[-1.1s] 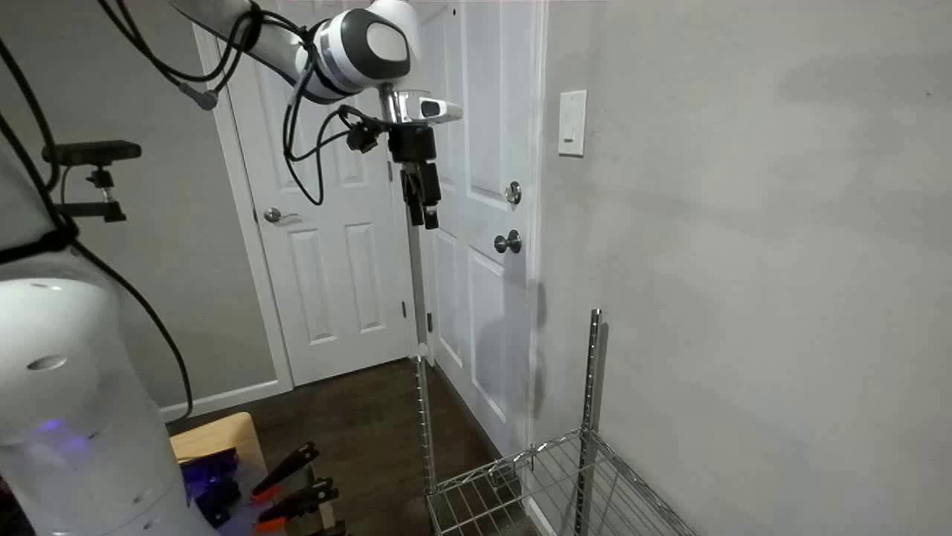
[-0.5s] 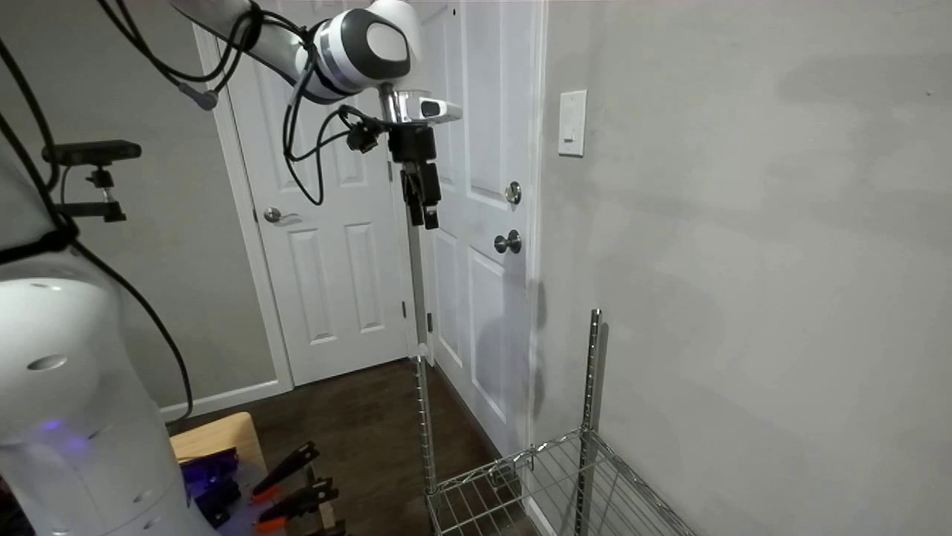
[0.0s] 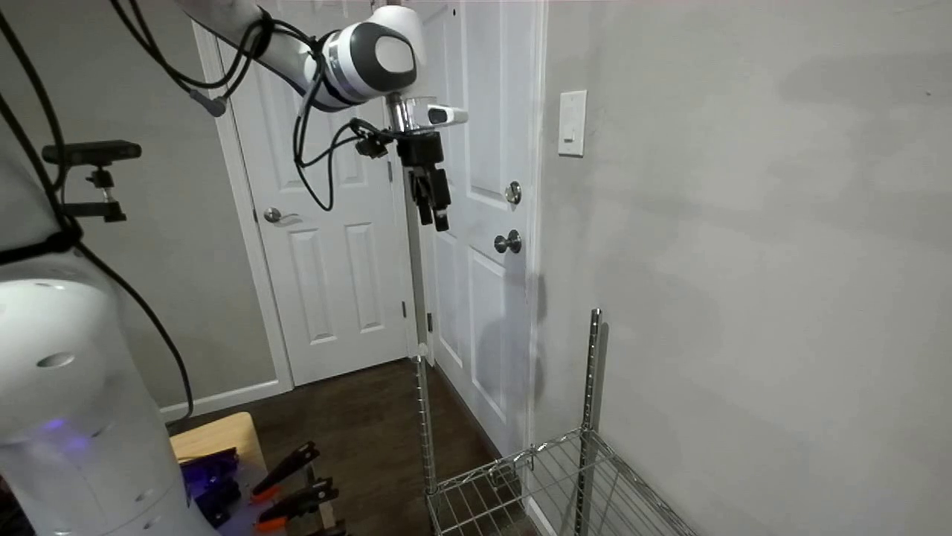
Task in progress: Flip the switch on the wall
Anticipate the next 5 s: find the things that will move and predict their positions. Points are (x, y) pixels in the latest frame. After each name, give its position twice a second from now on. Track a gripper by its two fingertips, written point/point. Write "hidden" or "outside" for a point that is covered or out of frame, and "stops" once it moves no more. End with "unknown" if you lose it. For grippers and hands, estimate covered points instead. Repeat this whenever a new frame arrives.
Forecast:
black robot gripper: (427, 223)/(443, 229) (458, 211)/(474, 224) (487, 184)/(501, 196) (512, 166)/(520, 173) (519, 164)/(523, 167) (524, 149)/(526, 152) (533, 139)/(536, 142) (546, 135)/(549, 138) (559, 136)/(562, 138) stops

